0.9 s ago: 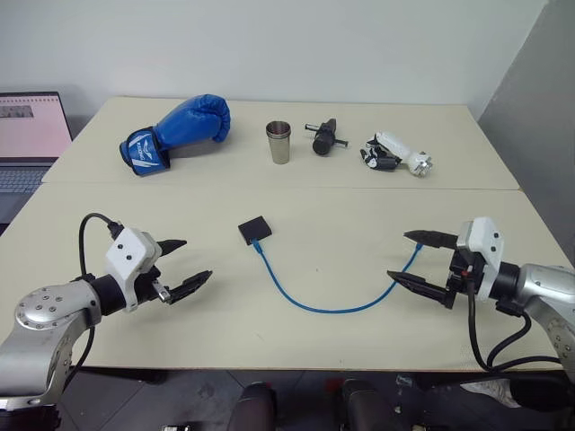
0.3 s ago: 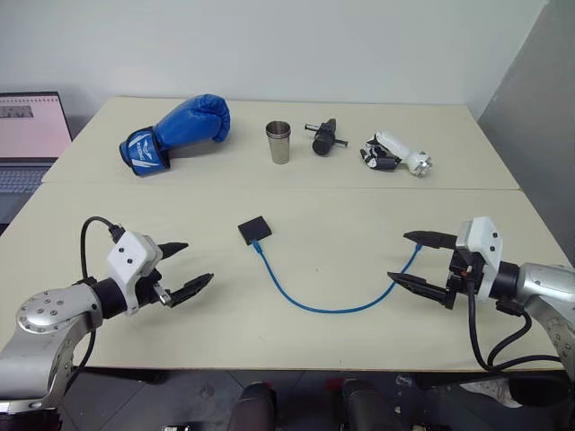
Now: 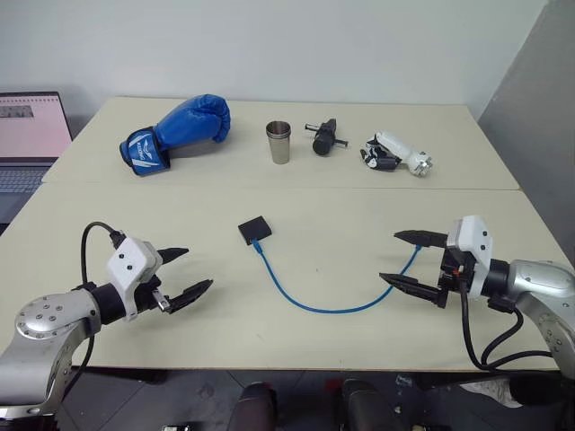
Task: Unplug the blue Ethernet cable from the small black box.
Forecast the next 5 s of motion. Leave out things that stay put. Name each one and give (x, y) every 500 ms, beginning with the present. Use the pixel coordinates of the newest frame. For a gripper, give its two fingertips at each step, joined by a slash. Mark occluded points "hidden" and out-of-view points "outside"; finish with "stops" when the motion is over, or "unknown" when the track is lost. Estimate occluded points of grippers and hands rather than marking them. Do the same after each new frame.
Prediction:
small black box: (255, 230) (255, 230) (253, 230) (254, 230) (269, 234) (254, 243) (248, 244) (251, 241) (255, 244) (257, 246) (259, 248)
blue Ethernet cable: (335, 287) (335, 287) (335, 287) (341, 286) (375, 281) (375, 271) (375, 265) (377, 263) (379, 268) (379, 271) (379, 273)
left gripper: (190, 250)/(214, 280) (177, 266)/(195, 300) (179, 259)/(196, 294) (186, 255)/(204, 287) (207, 253)/(224, 274) (243, 241)/(255, 258) (251, 237)/(257, 251) (256, 240)/(260, 249) (260, 243)/(262, 253) (262, 244)/(263, 256) (263, 246)/(264, 257)
right gripper: (394, 234)/(378, 274) (300, 233)/(283, 268) (272, 236)/(247, 266) (262, 242)/(257, 248) (288, 242)/(286, 248) (281, 244)/(282, 251) (278, 241)/(279, 248) (281, 237)/(282, 245) (286, 236)/(287, 257) (291, 237)/(287, 261) (286, 243)/(281, 264)

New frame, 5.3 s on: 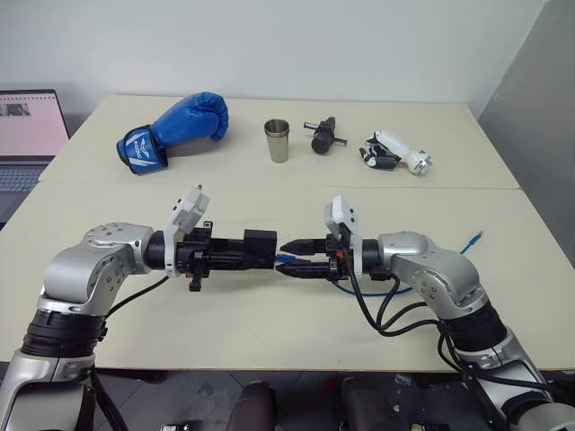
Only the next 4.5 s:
small black box: (260, 250) (260, 248) (261, 249) (260, 251) (256, 252) (249, 244) (237, 222) (214, 210) (204, 213) (195, 215)
blue Ethernet cable: (379, 274) (379, 274) (379, 275) (384, 274) (410, 259) (426, 249) stops
left gripper: (264, 248)/(265, 259) (264, 247)/(265, 258) (265, 247)/(265, 258) (264, 249)/(265, 261) (260, 251)/(261, 261) (252, 243)/(254, 252) (237, 221)/(243, 230) (207, 210)/(223, 218) (186, 215)/(218, 223) (166, 221)/(213, 228)
right gripper: (279, 249)/(275, 268) (275, 251)/(271, 270) (276, 253)/(273, 266) (287, 248)/(285, 254) (332, 203)/(329, 207) (350, 182)/(345, 192) (331, 198)/(321, 222) (315, 214)/(305, 245) (312, 218)/(303, 250) (310, 223)/(301, 255)

